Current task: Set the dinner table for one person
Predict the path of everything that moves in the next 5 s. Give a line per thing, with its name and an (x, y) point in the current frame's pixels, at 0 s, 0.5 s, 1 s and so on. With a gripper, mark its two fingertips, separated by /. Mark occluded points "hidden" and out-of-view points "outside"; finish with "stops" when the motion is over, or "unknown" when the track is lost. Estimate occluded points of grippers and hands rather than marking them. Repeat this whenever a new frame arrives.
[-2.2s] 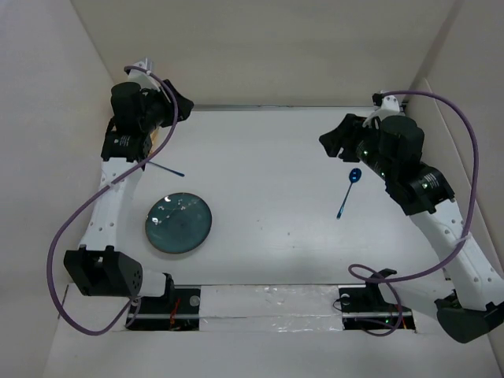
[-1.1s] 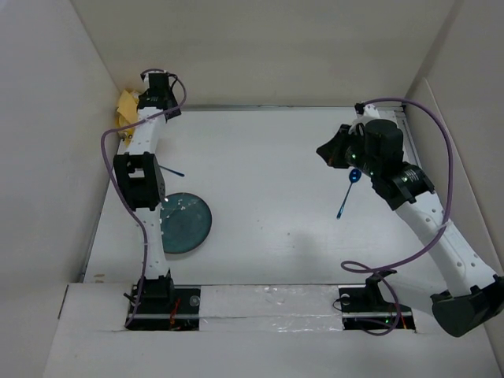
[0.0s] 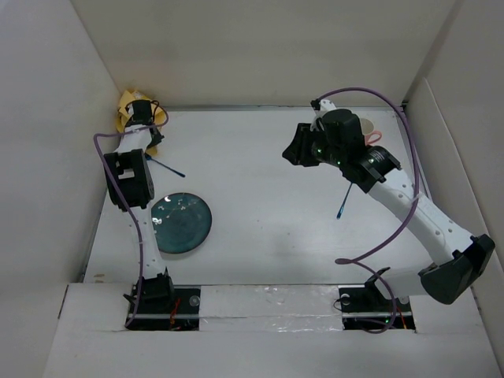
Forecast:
yellow car-print placemat: (140, 123) (158, 116) (194, 109) (252, 130) (288, 169) (294, 174) (294, 174) (294, 174) (287, 171) (271, 164) (269, 166)
robot's left gripper: (154, 144)/(156, 143) (153, 97)/(155, 96) (185, 58)/(187, 58) (263, 65)/(264, 65) (300, 152)/(316, 151) (229, 130)/(244, 128) (231, 153)/(246, 152) (236, 150)/(244, 150) (234, 150)/(236, 150) (199, 143)/(202, 142) (197, 153)/(200, 152)
robot's right gripper: (282, 153)/(289, 153) (285, 155)/(292, 155) (290, 151)/(290, 151) (295, 147)/(307, 147) (317, 160)/(324, 162) (315, 178)/(315, 178) (315, 176)/(315, 176) (317, 176)/(317, 176) (314, 182)/(321, 184) (319, 207)/(329, 211) (313, 221)/(322, 225)

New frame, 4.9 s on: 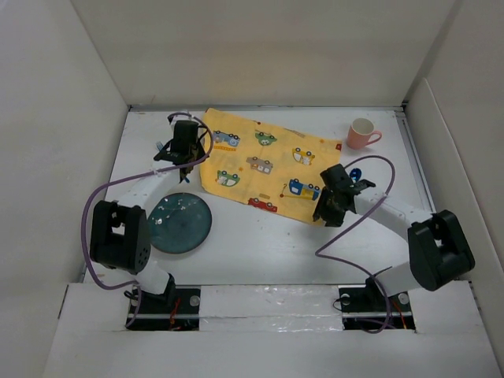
dark teal plate: (179, 223) (179, 223) (179, 223) (179, 223) (179, 223) (179, 223) (179, 223) (179, 223) (172, 231) (196, 200) (259, 156)
robot's left gripper: (198, 154)/(201, 153) (196, 156)/(198, 156) (194, 172)/(196, 171) (189, 191)/(191, 191) (185, 193)/(187, 193) (182, 193)/(191, 191) (188, 147)/(198, 143) (191, 152)/(201, 148) (187, 159)/(198, 155) (160, 141)/(177, 133) (177, 174)/(191, 167)
robot's right gripper: (315, 220)/(325, 224) (317, 214)/(317, 214) (335, 191)/(335, 191) (336, 199)/(336, 199) (337, 205)/(338, 205) (331, 184)/(343, 190) (282, 190)/(282, 190) (208, 228)/(220, 229) (193, 229)/(193, 229) (216, 214)/(216, 214) (284, 159)/(284, 159)

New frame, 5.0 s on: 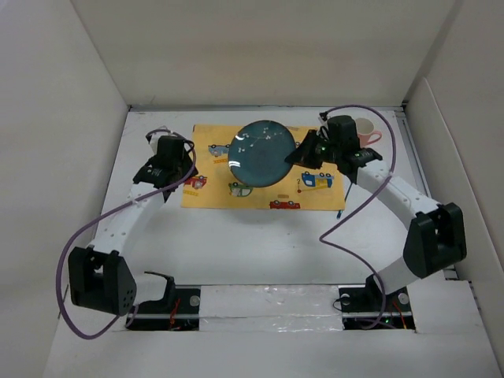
dark teal plate: (262, 154) (264, 158) (263, 154) (265, 158) (265, 162) (260, 163) (258, 167) stops
robot's left gripper: (177, 176)/(191, 169) (177, 201)/(191, 194) (183, 202)/(188, 200) (185, 208)/(187, 206) (174, 203)/(191, 195) (178, 172)/(192, 165) (181, 162)/(195, 156) (186, 120)/(191, 119) (206, 141)/(210, 140) (206, 144)/(212, 143) (207, 146)/(213, 145)
robot's right gripper: (285, 159)/(285, 159) (285, 163)/(285, 163) (285, 159)/(285, 159) (289, 158)/(289, 158) (284, 168)/(284, 168) (277, 164)/(277, 164) (269, 173)/(278, 183) (300, 163)/(301, 163) (379, 109)/(386, 116) (372, 132)/(381, 140) (368, 136)/(369, 137)

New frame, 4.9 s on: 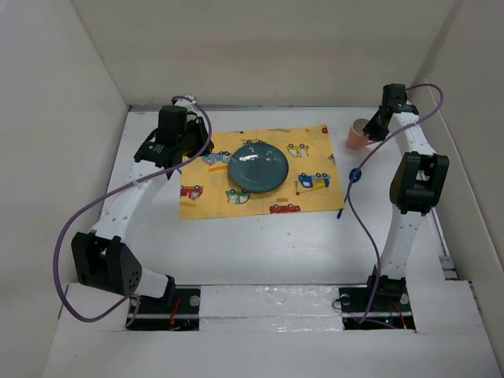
pink mug: (362, 134) (342, 122) (323, 119) (318, 131) stops
blue fork: (172, 161) (172, 161) (172, 161) (172, 161) (172, 161) (172, 161) (172, 161) (170, 162) (168, 163) (179, 167) (209, 165)
robot's left gripper: (207, 145)/(213, 144) (199, 152)/(205, 151) (191, 155)/(196, 153) (190, 158)/(196, 156) (186, 160)/(194, 156) (161, 165)/(167, 160) (165, 159)/(171, 154) (166, 160)/(173, 155) (165, 160)/(167, 159) (145, 156)/(147, 155) (207, 153)/(210, 152)
robot's right gripper: (367, 136)/(371, 138) (360, 129)/(360, 129) (331, 116)/(331, 116) (330, 132)/(330, 132) (325, 122)/(332, 126) (349, 95)/(349, 95) (312, 145)/(312, 145) (300, 148)/(300, 148) (308, 137)/(308, 137) (305, 139)/(305, 139) (306, 145)/(306, 145)

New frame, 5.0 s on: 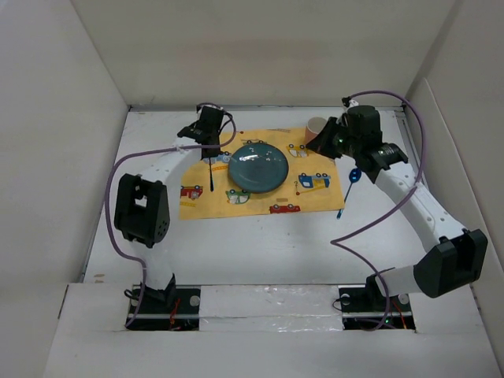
blue fork: (210, 165) (211, 172) (213, 174) stops
blue spoon: (349, 191) (349, 191) (349, 191) (349, 191) (349, 191) (349, 191) (349, 191) (349, 191) (354, 150) (305, 169) (302, 169)
robot's left gripper: (207, 153)/(210, 153) (211, 166)/(213, 166) (212, 167)/(214, 167) (212, 169)/(215, 169) (206, 167)/(218, 166) (220, 137)/(234, 136) (222, 156)/(235, 156) (224, 153)/(237, 153) (223, 148)/(236, 147) (222, 136)/(235, 134) (217, 142)/(231, 140)
robot's right gripper: (306, 145)/(306, 145) (308, 155)/(308, 155) (311, 158)/(311, 158) (327, 164)/(327, 164) (349, 185)/(355, 189) (352, 193)/(357, 197) (350, 186)/(355, 189) (353, 187)/(353, 187) (360, 136)/(360, 136) (303, 164)/(303, 164) (303, 165)/(303, 165)

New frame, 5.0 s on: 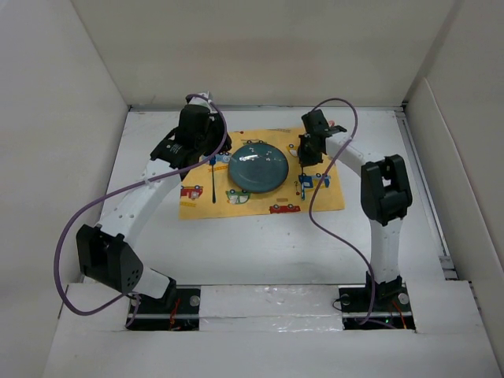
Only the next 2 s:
robot's left gripper: (217, 142)/(231, 140) (218, 144)/(231, 142) (219, 147)/(232, 145) (218, 124)/(232, 122) (136, 82)/(162, 72)
robot's right gripper: (303, 165)/(303, 165) (300, 163)/(300, 163) (295, 161)/(301, 162) (292, 134)/(307, 135) (407, 76)/(431, 94)

